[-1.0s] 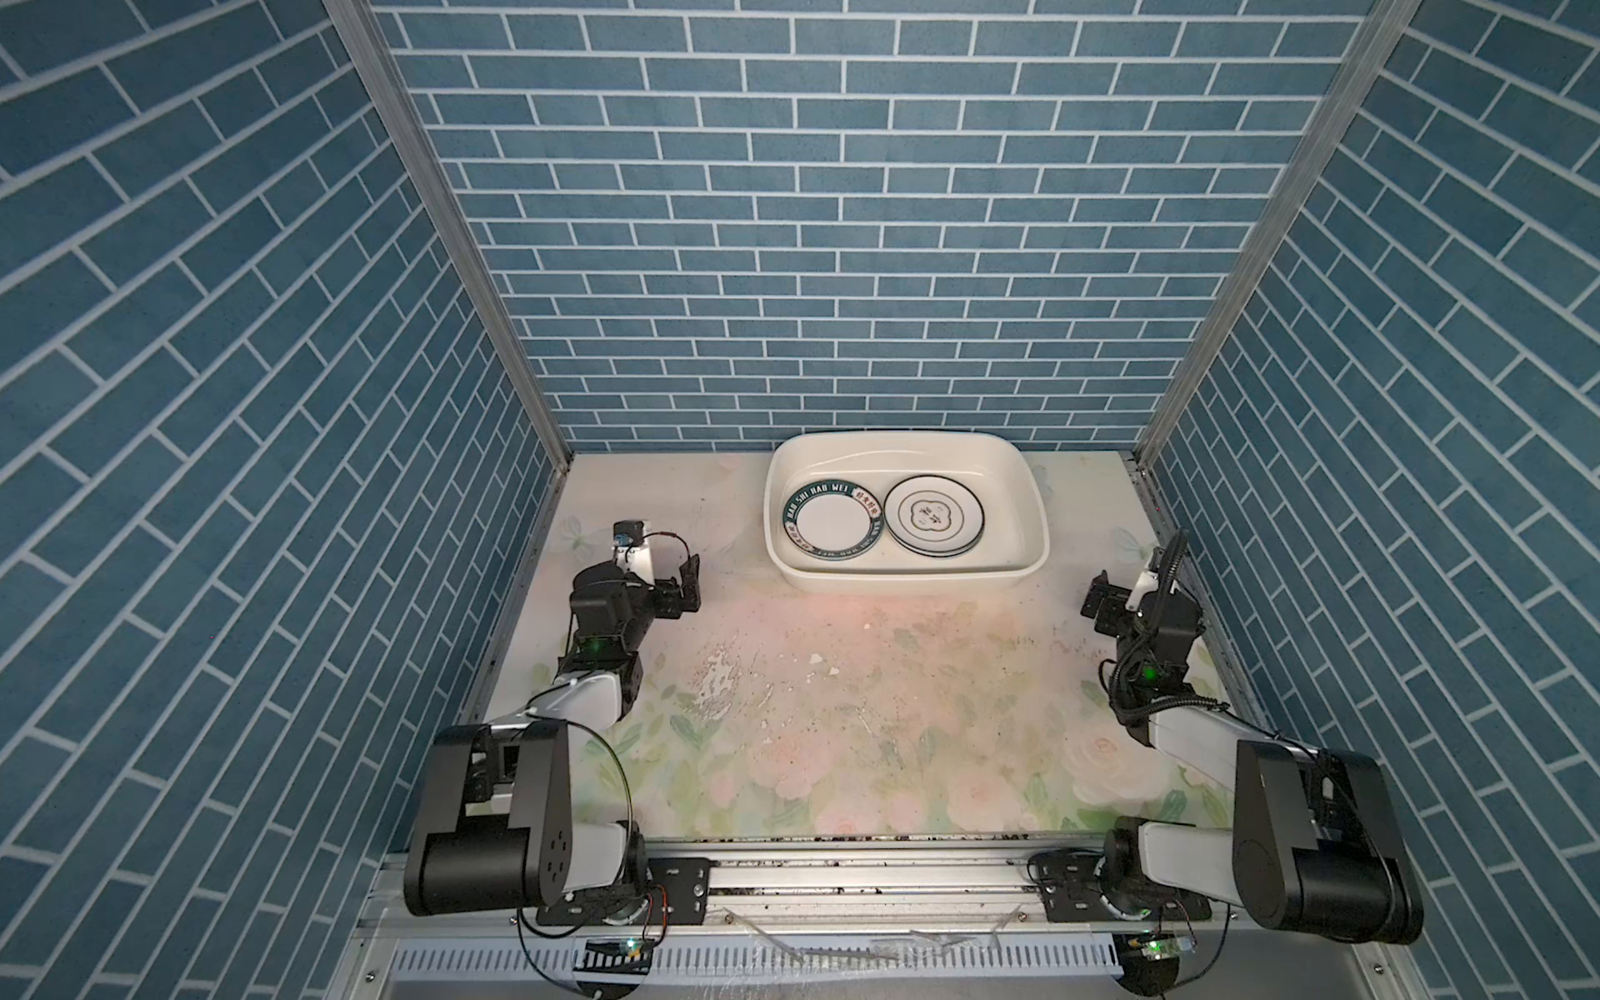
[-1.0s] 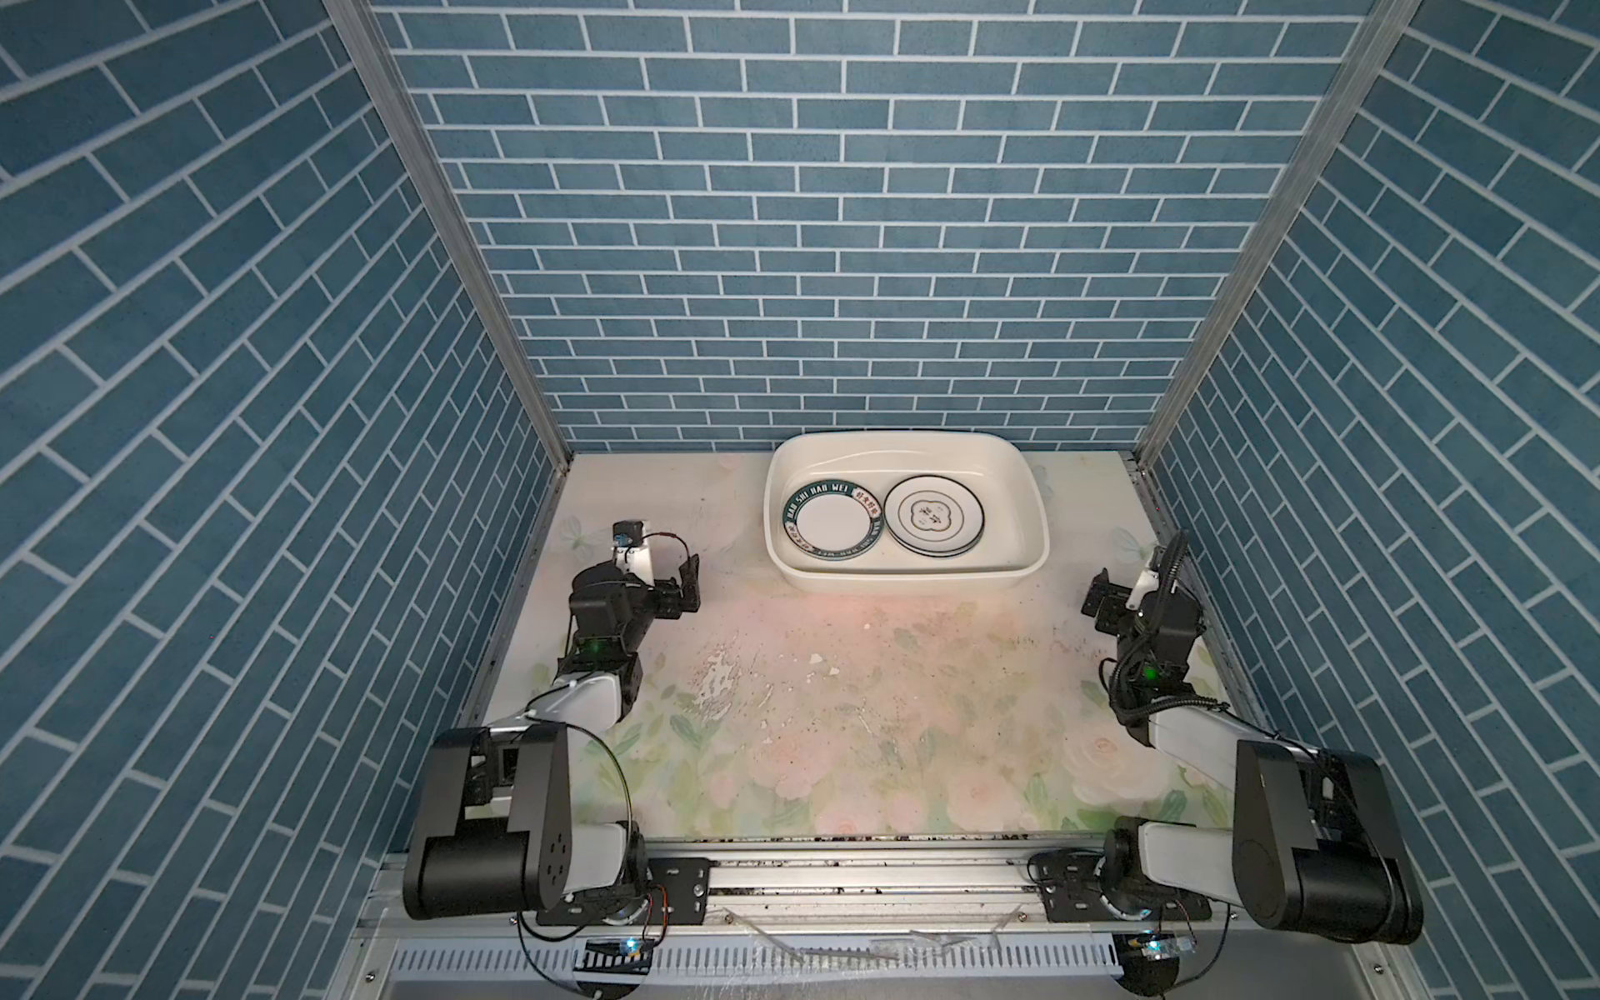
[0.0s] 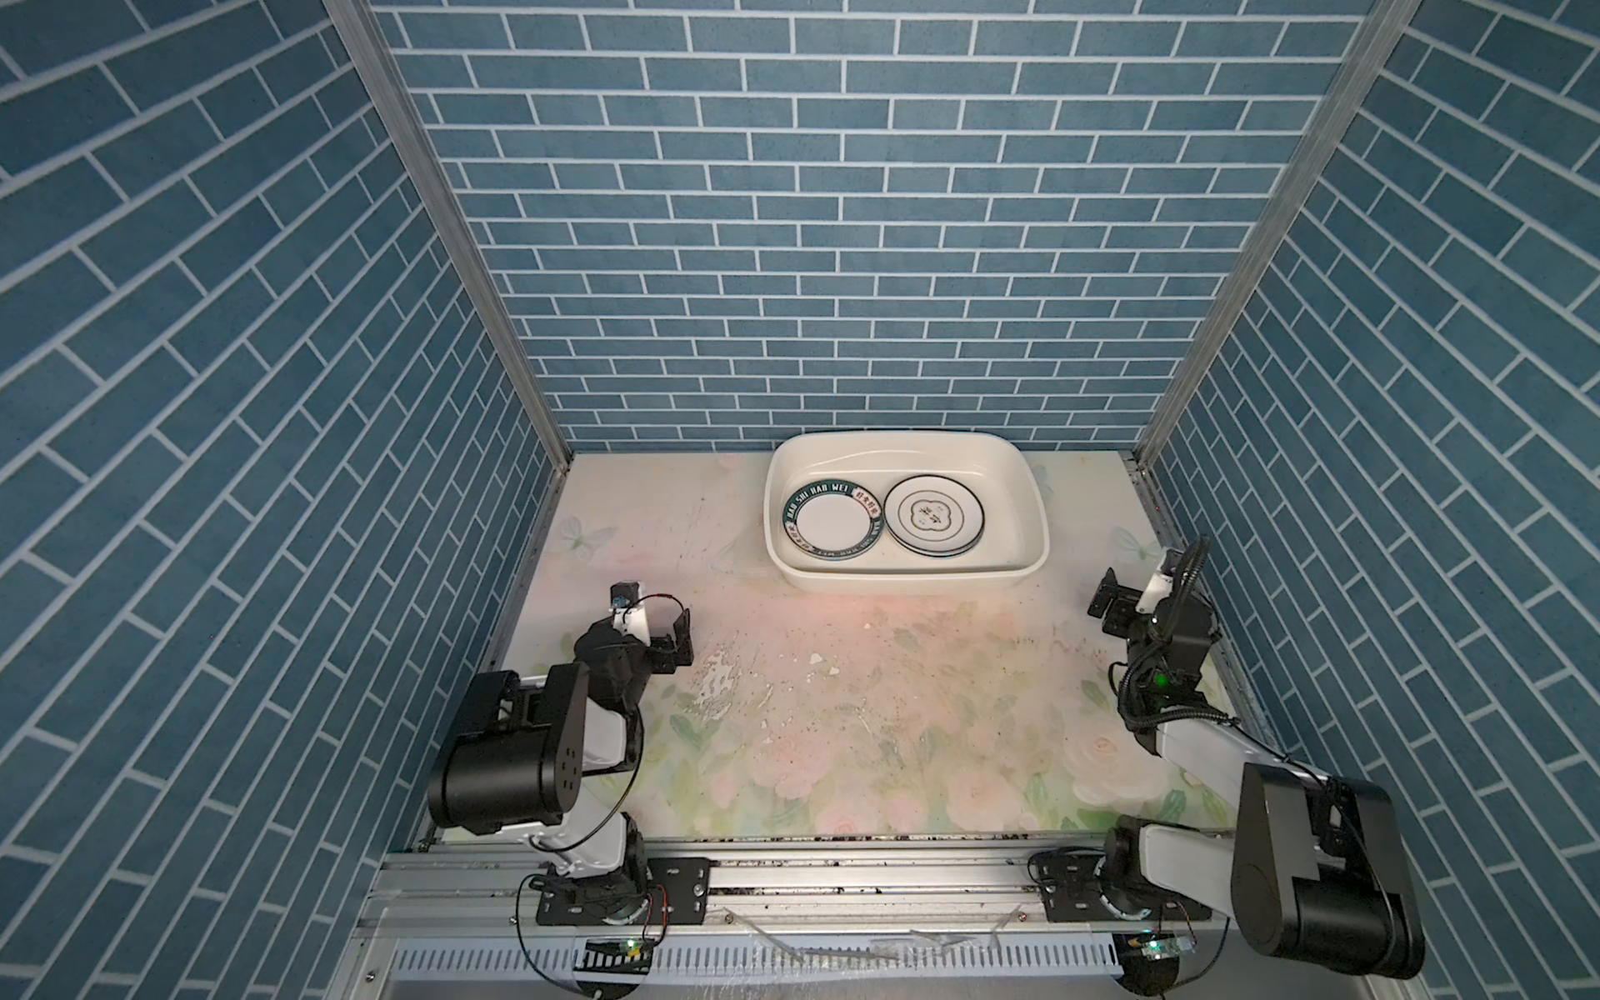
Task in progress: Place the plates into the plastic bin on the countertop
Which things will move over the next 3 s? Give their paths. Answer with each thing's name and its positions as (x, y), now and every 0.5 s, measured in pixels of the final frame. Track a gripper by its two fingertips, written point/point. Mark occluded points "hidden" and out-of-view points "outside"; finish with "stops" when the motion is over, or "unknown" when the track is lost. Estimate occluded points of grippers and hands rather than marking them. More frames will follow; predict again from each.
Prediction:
robot's left gripper: (628, 612)/(687, 613) (629, 579)/(689, 582) (631, 589)/(690, 591) (631, 590)/(690, 592) (631, 589)/(690, 592) (639, 590)/(698, 597) (638, 573)/(698, 580)
robot's right gripper: (1113, 573)/(1179, 592) (1093, 596)/(1155, 614) (1067, 601)/(1128, 611) (1071, 582)/(1131, 592) stops

